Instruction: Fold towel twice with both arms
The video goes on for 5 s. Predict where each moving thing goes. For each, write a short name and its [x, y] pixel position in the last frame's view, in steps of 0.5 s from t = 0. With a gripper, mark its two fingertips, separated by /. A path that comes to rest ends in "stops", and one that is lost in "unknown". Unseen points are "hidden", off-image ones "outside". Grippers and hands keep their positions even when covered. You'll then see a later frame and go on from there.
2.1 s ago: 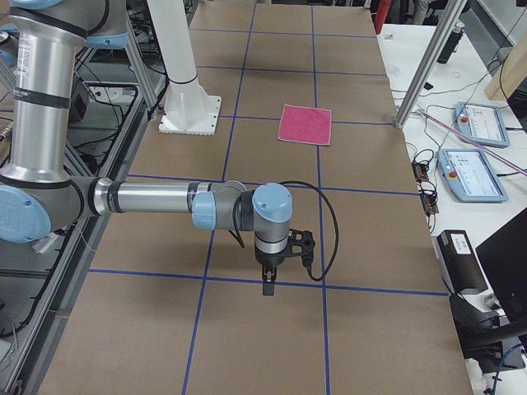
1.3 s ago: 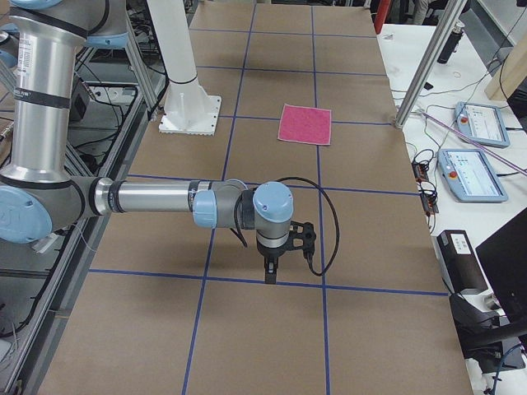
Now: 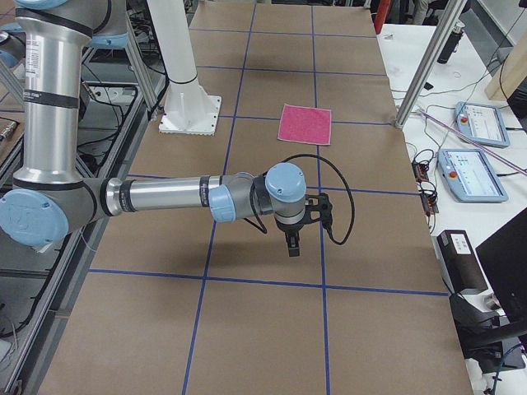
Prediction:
robot's left gripper: outside [307, 7]/[305, 12] [304, 24]/[306, 28] [295, 51]/[299, 55] [292, 71]/[297, 76] [293, 84]/[298, 90] [290, 94]/[295, 100] [291, 100]/[293, 104] stops
robot's right gripper: [291, 222]/[294, 250] [297, 193]/[296, 219] [300, 166]/[296, 189] [302, 146]/[294, 166] [298, 129]/[287, 146] [292, 118]/[281, 133] stops

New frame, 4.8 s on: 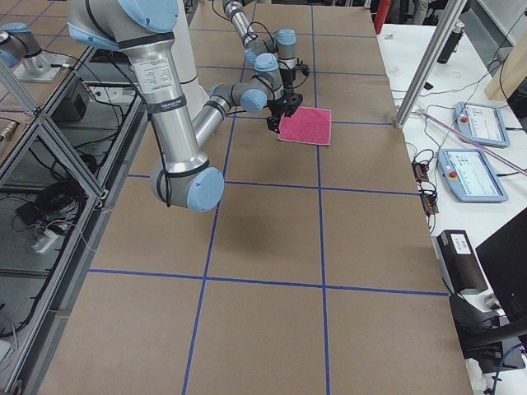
robot's right gripper: [289, 118]/[278, 133] [289, 118]/[278, 133] [289, 118]/[278, 133] [289, 118]/[278, 133] [288, 118]/[278, 133] [285, 123]/[275, 137] [285, 126]/[275, 139] [285, 132]/[276, 142] [283, 133]/[275, 142] [280, 137]/[277, 140] [279, 137]/[279, 138]

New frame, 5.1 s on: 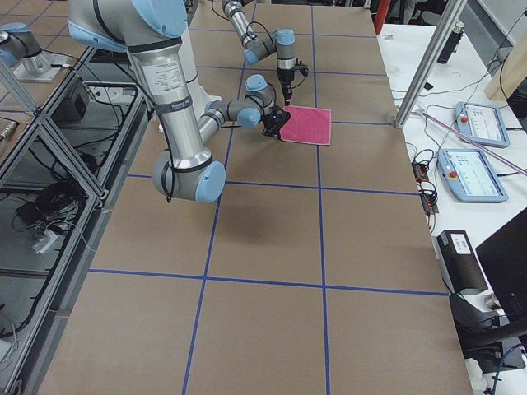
pink and grey towel: [306, 124] [302, 121] [298, 118] [297, 118] [299, 118] [302, 119] stops
robot's left gripper: [288, 105]/[288, 105] [287, 102]/[287, 102] [281, 91]/[281, 91] [278, 90]/[278, 90] [284, 90]/[284, 90] [295, 92]/[295, 92] [300, 93]/[300, 93] [302, 94]/[302, 94] [307, 92]/[307, 92] stops
robot's right gripper: [279, 137]/[279, 137] [281, 133]/[281, 133] [279, 126]/[279, 126] [276, 122]/[276, 122] [281, 123]/[281, 123] [289, 124]/[289, 124] [296, 126]/[296, 126] [299, 126]/[299, 126] [303, 126]/[303, 127] [307, 125]/[306, 126] [308, 126]/[308, 126]

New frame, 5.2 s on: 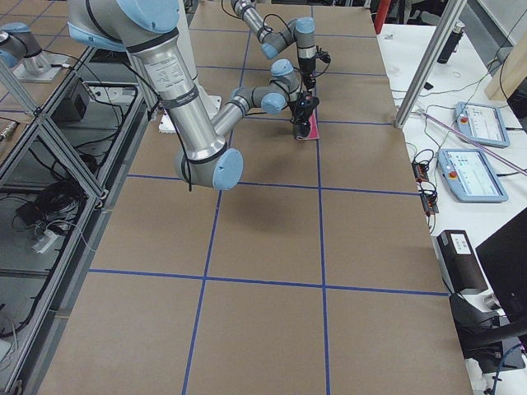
robot's left gripper: [311, 95]/[311, 95] [314, 95]/[314, 96] [318, 92]/[322, 96] [317, 88]/[324, 94] [314, 89]/[319, 95] [309, 91]/[314, 96] [301, 96]/[307, 100] [300, 100]/[305, 103] stops
robot's right gripper: [309, 126]/[309, 126] [310, 128]/[310, 128] [322, 127]/[315, 134] [326, 121]/[314, 135] [323, 127]/[315, 142] [325, 141]/[322, 158] [326, 156]/[328, 174] stops

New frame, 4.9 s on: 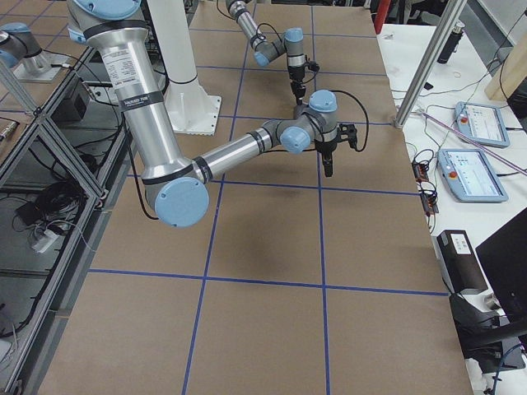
robot's left gripper: [300, 103]/[301, 104] [300, 103]/[301, 104] [300, 103]/[300, 103] [297, 97]/[297, 97] [293, 91]/[293, 91] [295, 95]/[295, 96] [298, 103]/[298, 103] [301, 108]/[301, 108] [302, 111]/[302, 111] stops

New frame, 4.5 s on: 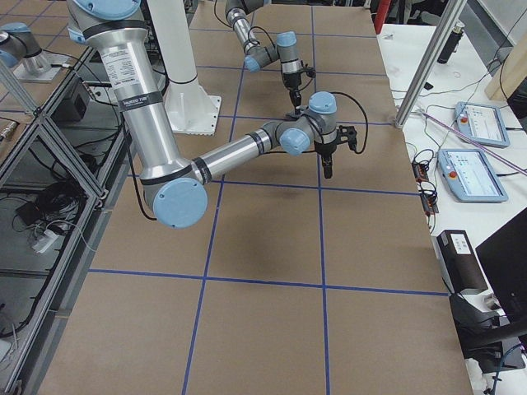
robot's left gripper: [299, 113]/[300, 113] [299, 114]/[299, 115] [299, 113]/[302, 116] [300, 104]/[304, 109] [300, 70]/[299, 81] [307, 36]/[302, 48] [313, 15]/[306, 26] outside/[303, 7] outside outside outside
robot's right gripper: [326, 159]/[328, 177] [326, 159]/[328, 177] [326, 159]/[328, 177] [328, 162]/[331, 181] [332, 184]/[338, 204] [327, 220]/[337, 244] [304, 257]/[316, 285] [285, 276]/[295, 307] [283, 279]/[292, 310] [288, 273]/[294, 305] [292, 267]/[296, 298]

